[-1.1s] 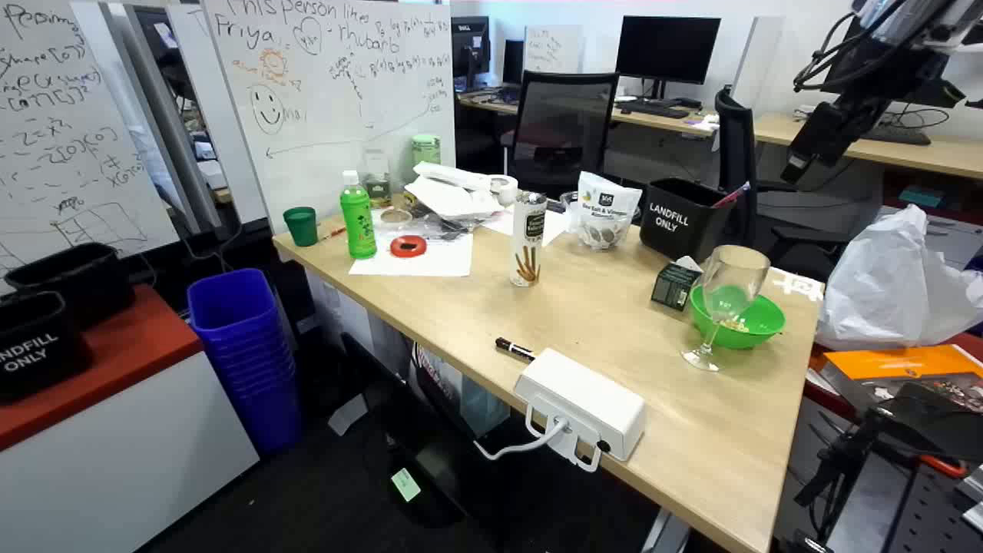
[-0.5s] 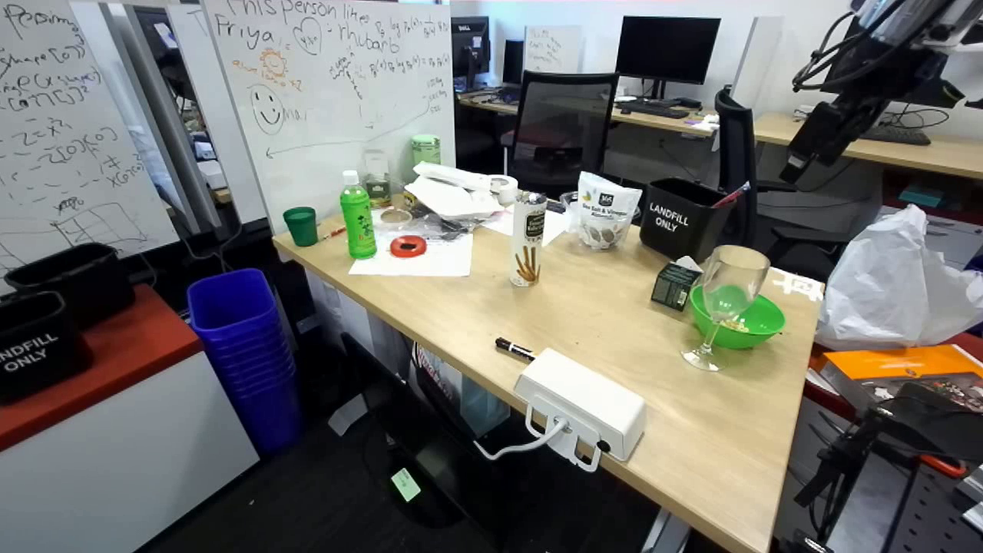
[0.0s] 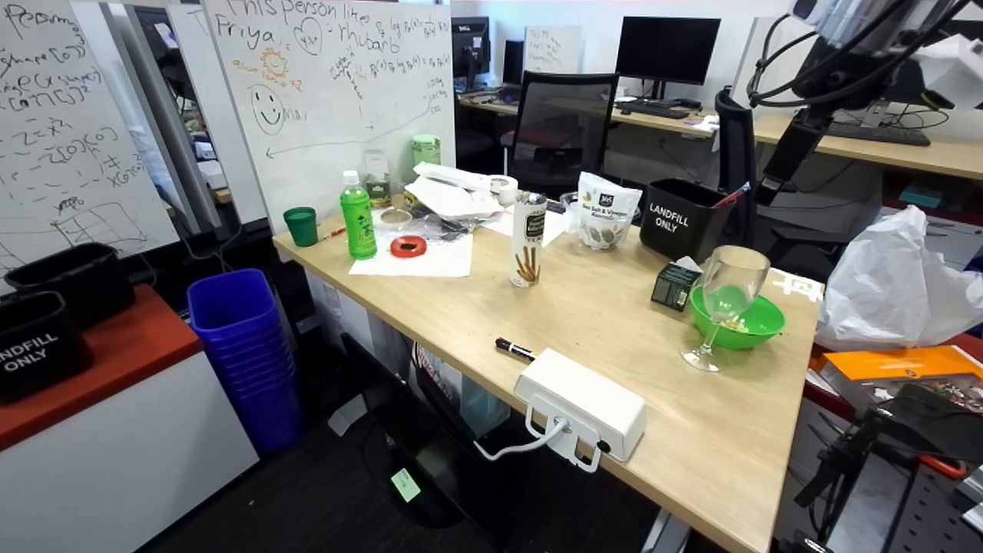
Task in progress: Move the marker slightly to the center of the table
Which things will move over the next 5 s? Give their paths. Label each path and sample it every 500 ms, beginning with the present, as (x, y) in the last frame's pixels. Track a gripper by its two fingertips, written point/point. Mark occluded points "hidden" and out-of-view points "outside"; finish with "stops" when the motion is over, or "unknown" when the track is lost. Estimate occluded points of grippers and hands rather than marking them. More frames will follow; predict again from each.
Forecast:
gripper: (778, 171)/(761, 198) (763, 178)/(755, 209) (753, 183)/(747, 214) (674, 188)/(671, 224) (593, 222)/(592, 263) (586, 222)/(585, 263) (571, 222)/(568, 264) (533, 257)/(529, 295) (520, 297)/(508, 331) (515, 322)/(500, 355) (515, 329)/(501, 358)

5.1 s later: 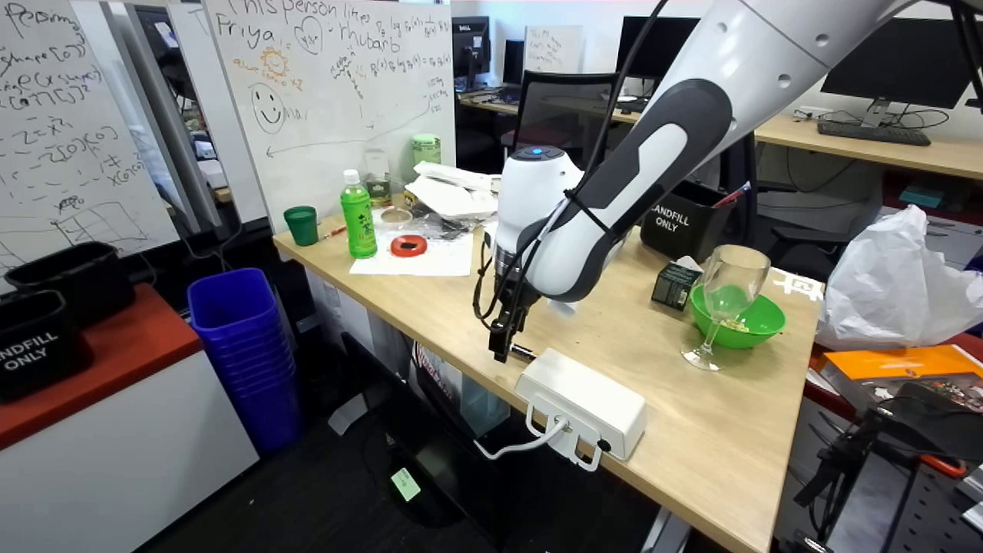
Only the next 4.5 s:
orange marker with black cap: (534, 358) (538, 349) (541, 339) (548, 321) (562, 283) (587, 288) (602, 303) stops
gripper: (516, 329)/(501, 358) (515, 343)/(508, 358) (514, 345)/(511, 351) (520, 306)/(517, 312) (541, 273)/(539, 279) (560, 283)/(560, 289) (578, 303)/(579, 309) (572, 295)/(575, 314) (562, 276)/(569, 313) (562, 282)/(572, 324)

